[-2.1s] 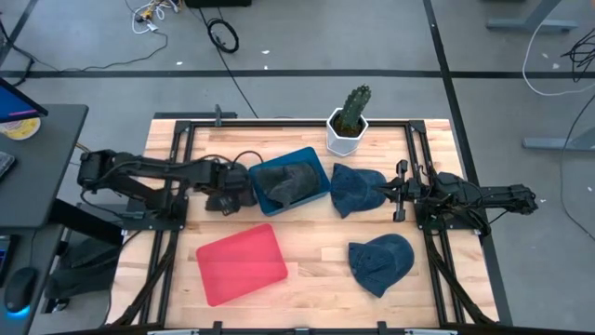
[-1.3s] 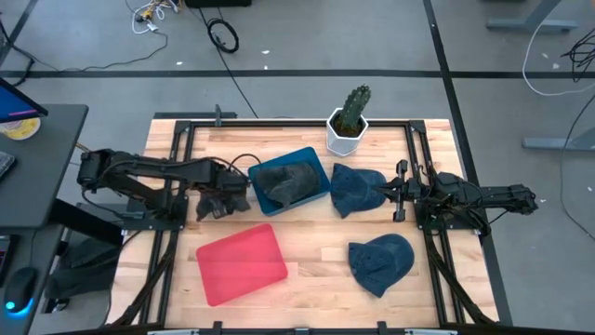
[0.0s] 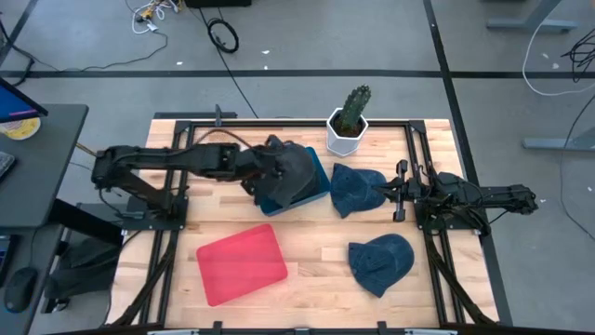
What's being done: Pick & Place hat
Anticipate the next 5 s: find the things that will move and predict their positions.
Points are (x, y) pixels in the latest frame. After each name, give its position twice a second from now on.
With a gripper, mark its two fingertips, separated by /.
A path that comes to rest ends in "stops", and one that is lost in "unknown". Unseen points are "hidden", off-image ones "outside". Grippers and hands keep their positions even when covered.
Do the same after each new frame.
dark gray cap: (282, 174) (288, 181) stops
robot's left gripper: (280, 163)/(280, 164) (291, 174)/(290, 174) (289, 178)/(289, 179) (289, 175)/(286, 181) (292, 167)/(286, 179) (299, 188)/(298, 191) (293, 189)/(293, 189) (284, 195)/(284, 195) (289, 192)/(289, 193) (297, 190)/(297, 192) (293, 201)/(293, 202)

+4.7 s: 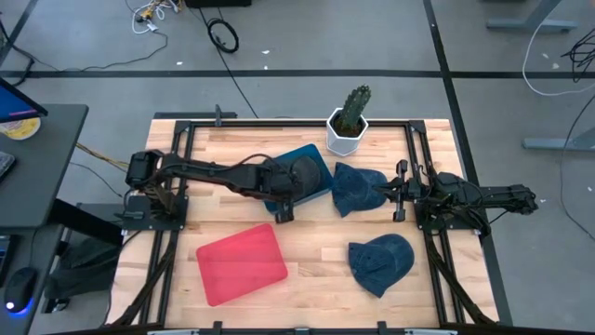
robot's left gripper: (291, 195)/(292, 196) (296, 204)/(296, 205) (270, 199)/(270, 201) (239, 188)/(240, 189) (218, 191)/(218, 193) (216, 198)/(215, 200) (226, 207)/(226, 208) stops
robot's right gripper: (372, 187)/(372, 187) (371, 187)/(372, 187) (372, 187)/(372, 187) (371, 187)/(372, 187) (372, 187)/(372, 187) (372, 187)/(372, 187) (372, 187)/(372, 187) (372, 187)/(372, 187) (372, 187)/(372, 187) (385, 175)/(385, 174) (414, 161)/(414, 161)

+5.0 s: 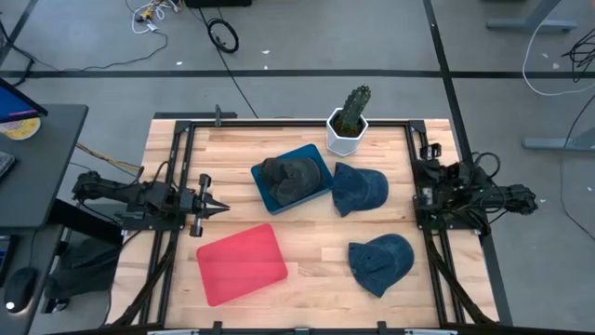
blue denim cap: (380, 264) (380, 264) (380, 264) (380, 264) (380, 264) (380, 264) (379, 265) (379, 266) (378, 268) (360, 278) (310, 267)
robot's right gripper: (414, 161)/(414, 161) (457, 149)/(456, 148) (412, 139)/(412, 139) (409, 173)/(410, 173) (395, 217)/(395, 217) (396, 259)/(396, 259) (394, 262)/(398, 258) (379, 265)/(391, 253) (380, 265)/(388, 257) (373, 269)/(373, 269) (321, 255)/(321, 255)

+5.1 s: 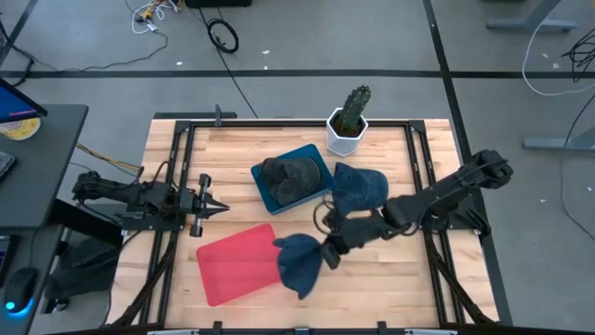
blue denim cap: (299, 264) (281, 260) (269, 260) (257, 260) (248, 262) stops
blue denim cap: (359, 189) (359, 189) (359, 189) (359, 189) (359, 189) (359, 189) (359, 189) (359, 189) (359, 190) (360, 192) (344, 207)
robot's right gripper: (314, 252)/(314, 252) (295, 247)/(295, 247) (272, 243)/(272, 243) (265, 251)/(265, 251) (262, 248)/(264, 246) (263, 252)/(267, 245) (323, 209)/(329, 201) (361, 183)/(372, 176) (354, 183)/(366, 179) (362, 188)/(368, 185) (358, 203)/(359, 203)

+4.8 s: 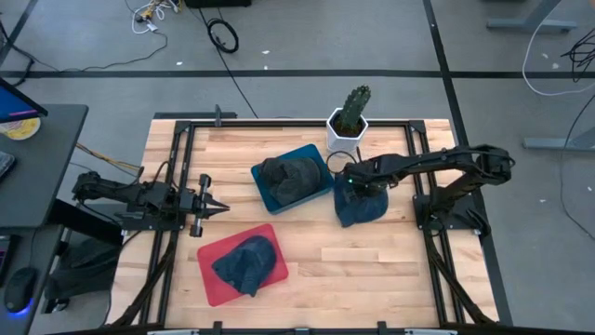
dark gray cap: (292, 181) (282, 179) stops
folded dark gray cap: (289, 181) (280, 179) stops
teal plastic bin: (292, 179) (283, 177) stops
blue denim cap: (244, 264) (244, 264) (244, 264) (244, 264) (248, 263) (250, 262) (250, 262) (250, 262) (251, 262) (260, 255) (284, 248)
blue denim cap: (360, 199) (321, 220) (284, 243) (260, 261) (253, 261) (251, 260) (250, 263) (250, 265) (250, 263) (260, 255) (284, 248)
red plastic tray: (243, 264) (243, 264) (243, 264) (243, 264) (245, 264) (247, 263) (247, 263) (247, 263) (248, 262) (257, 253) (282, 246)
robot's right gripper: (363, 195)/(364, 194) (332, 211)/(332, 211) (299, 229)/(299, 229) (271, 247)/(271, 247) (266, 247)/(266, 247) (258, 250)/(260, 247) (242, 249)/(247, 240) (248, 254)/(249, 253) (248, 261)/(248, 260) (259, 254)/(259, 254) (295, 244)/(295, 244)

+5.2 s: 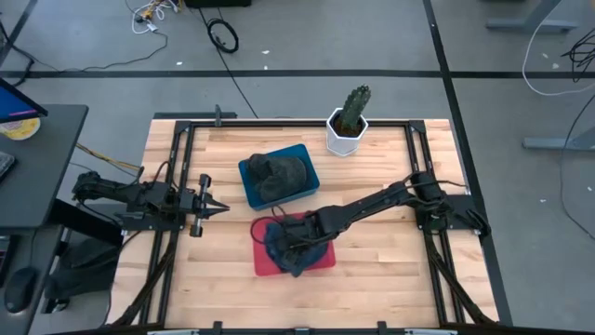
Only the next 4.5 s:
robot's right gripper: (293, 245)/(293, 245) (290, 246)/(290, 246) (289, 240)/(289, 240) (279, 225)/(279, 225) (282, 231)/(282, 231) (289, 243)/(289, 243) (295, 260)/(295, 260) (296, 258)/(296, 258) (294, 254)/(294, 252) (292, 229)/(292, 226)

